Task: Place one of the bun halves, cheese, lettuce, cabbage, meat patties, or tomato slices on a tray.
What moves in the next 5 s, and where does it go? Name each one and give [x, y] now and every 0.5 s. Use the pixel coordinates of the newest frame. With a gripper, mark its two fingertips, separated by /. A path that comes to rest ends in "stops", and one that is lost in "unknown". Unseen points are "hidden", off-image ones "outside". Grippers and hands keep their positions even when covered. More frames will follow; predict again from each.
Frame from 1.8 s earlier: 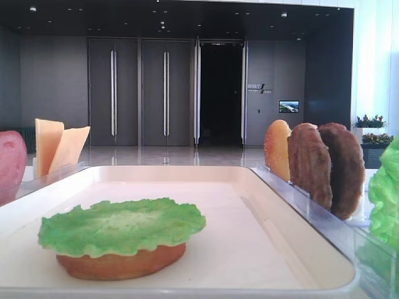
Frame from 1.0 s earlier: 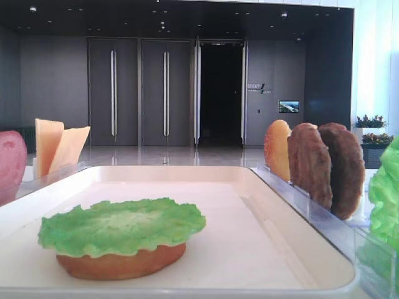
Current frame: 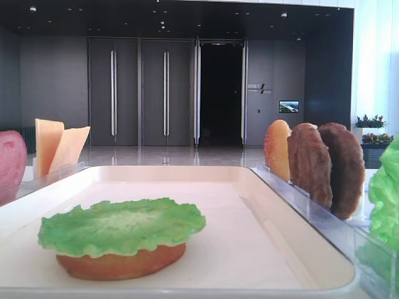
black gripper: outside outside outside outside outside outside outside outside [23, 87]/[0, 87] [32, 102]/[0, 102] [43, 120]/[0, 120]

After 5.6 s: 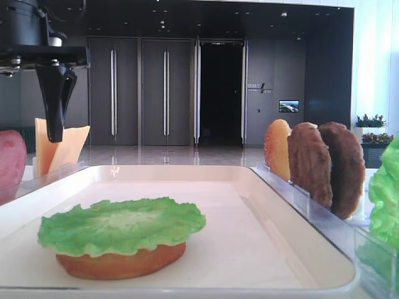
red tomato slice: [7, 168] [7, 168] [7, 161] [4, 133] [2, 105] [0, 82] hidden hidden hidden [70, 71] [70, 106]
black gripper: [56, 141]/[0, 142] [46, 145]/[0, 146] [36, 140]/[0, 141] [23, 109]/[0, 110] [10, 78]/[0, 79] [0, 53]/[0, 55] outside outside outside [60, 31]/[30, 50] [52, 69]/[28, 88]

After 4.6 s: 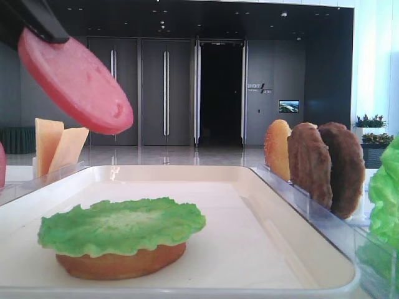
red tomato slice: [75, 81] [69, 113] [117, 141] [119, 168] [120, 167] [118, 171] [125, 174] [131, 178] [134, 177] [136, 174] [132, 180]
black gripper: [64, 40]/[32, 57] [49, 76]/[26, 96] [95, 113]/[82, 133] [97, 138]/[83, 159] [97, 138]/[83, 158] [96, 141]/[83, 162] [103, 144]/[89, 164] [110, 146]/[95, 166] [113, 145]/[98, 165] [115, 142]/[100, 163] [113, 150]/[98, 170]

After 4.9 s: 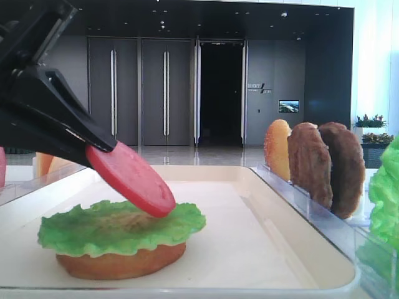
red tomato slice: [130, 178] [139, 186] [144, 190] [139, 195] [134, 203] [130, 207] [126, 209] [121, 212] [113, 213] stops
green lettuce leaf: [122, 227] [132, 228] [138, 228] [138, 228] [138, 228] [136, 228] [132, 229] [129, 229] [121, 230] stops
flat brown bun half: [121, 253] [131, 254] [138, 254] [138, 254] [138, 254] [136, 254] [133, 255] [129, 255] [122, 257] stops
black gripper: [111, 148]/[96, 168] [118, 157]/[103, 176] [122, 162]/[107, 181] [132, 149]/[98, 196] [136, 143]/[88, 211] [131, 150]/[81, 217] [124, 156]/[75, 223] [118, 162]/[68, 228] [108, 163]/[60, 229] [109, 158]/[58, 226] [98, 150]/[41, 215]

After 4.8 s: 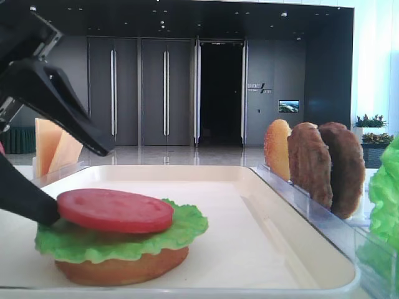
black gripper: [108, 151]/[54, 219] [76, 146]/[15, 207] [78, 47]/[25, 92] [62, 9]/[17, 33] outside outside outside outside outside outside outside

